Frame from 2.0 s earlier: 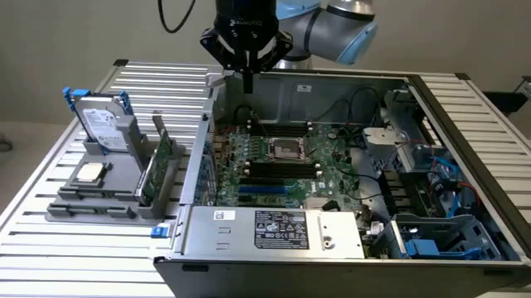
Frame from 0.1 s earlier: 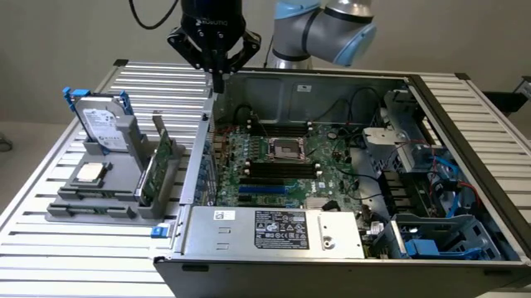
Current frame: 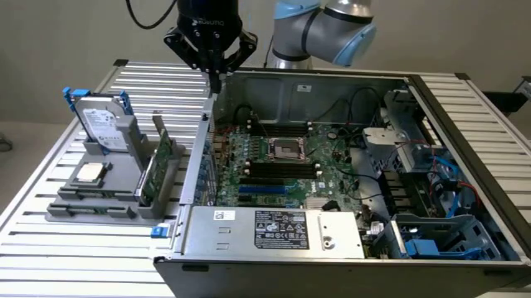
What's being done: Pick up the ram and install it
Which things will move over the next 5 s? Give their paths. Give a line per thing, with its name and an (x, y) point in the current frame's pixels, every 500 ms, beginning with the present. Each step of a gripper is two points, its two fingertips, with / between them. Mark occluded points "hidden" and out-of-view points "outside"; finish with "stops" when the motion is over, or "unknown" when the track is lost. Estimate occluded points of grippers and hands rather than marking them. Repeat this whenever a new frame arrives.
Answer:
gripper: (216, 89)/(216, 89) (200, 90)/(200, 89) (184, 90)/(184, 90) (170, 90)/(170, 90) (156, 91)/(155, 91) (141, 92)/(141, 92) (126, 94)/(126, 94) (111, 95)/(110, 95) (94, 97)/(94, 97) (78, 100)/(77, 99) (65, 106)/(64, 106)

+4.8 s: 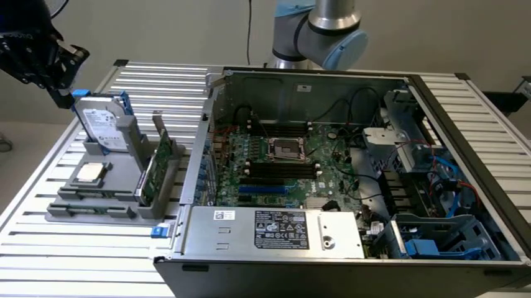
gripper: (69, 103)/(69, 103) (59, 112)/(59, 112) (53, 119)/(53, 119) (51, 121)/(51, 121) stops

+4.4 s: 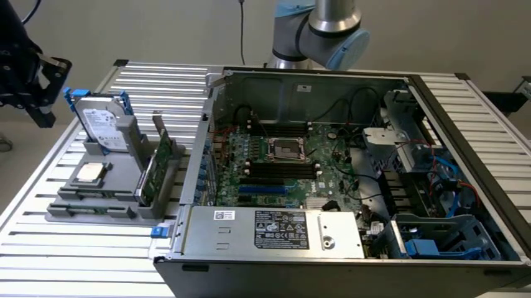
gripper: (49, 122)/(49, 122) (49, 123)/(48, 123) (49, 124)/(48, 124) (48, 125)/(48, 125) (48, 126)/(48, 126) (48, 127)/(48, 127) (48, 128)/(48, 128) (48, 129)/(48, 130) stops

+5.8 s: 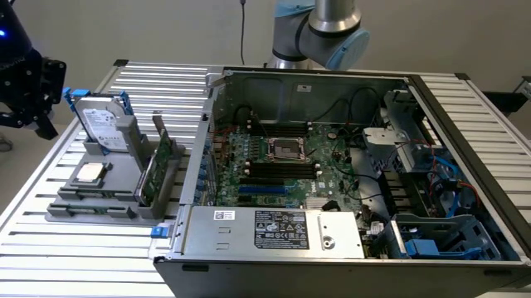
gripper: (49, 135)/(49, 135) (50, 136)/(50, 137) (51, 138)/(50, 138) (51, 139)/(51, 139) (53, 137)/(49, 141) (58, 135)/(47, 148) (60, 140)/(50, 153) (63, 144)/(53, 157) (66, 148)/(56, 161) (69, 152)/(59, 165) (71, 156)/(62, 169)

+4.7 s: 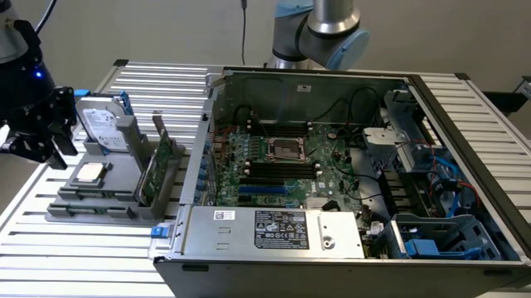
gripper: (70, 154)/(60, 167) (72, 158)/(63, 171) (74, 162)/(65, 175) (75, 168)/(67, 181) (76, 174)/(68, 187) (78, 179)/(69, 192) (80, 182)/(72, 195) (82, 185)/(75, 199) (84, 188)/(78, 202) (87, 191)/(80, 205) (89, 194)/(83, 207)

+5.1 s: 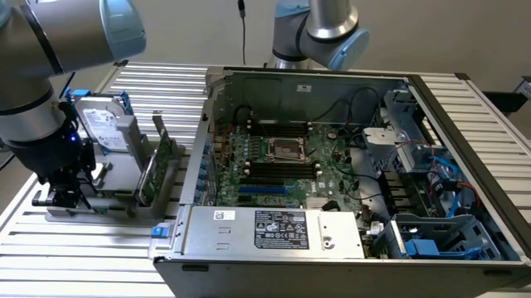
green RAM stick: (90, 210) (90, 210) (90, 210) (90, 210) (90, 210) (90, 210) (90, 210) (90, 207) (90, 205) (90, 202) (90, 199)
gripper: (90, 195)/(84, 208) (92, 198)/(86, 211) (94, 200)/(88, 213) (96, 203)/(90, 215) (97, 204)/(91, 217) (97, 204)/(92, 216) (96, 208)/(93, 213) (95, 209)/(94, 211) (95, 208)/(95, 210) (94, 205)/(93, 206) (90, 199)/(89, 201)

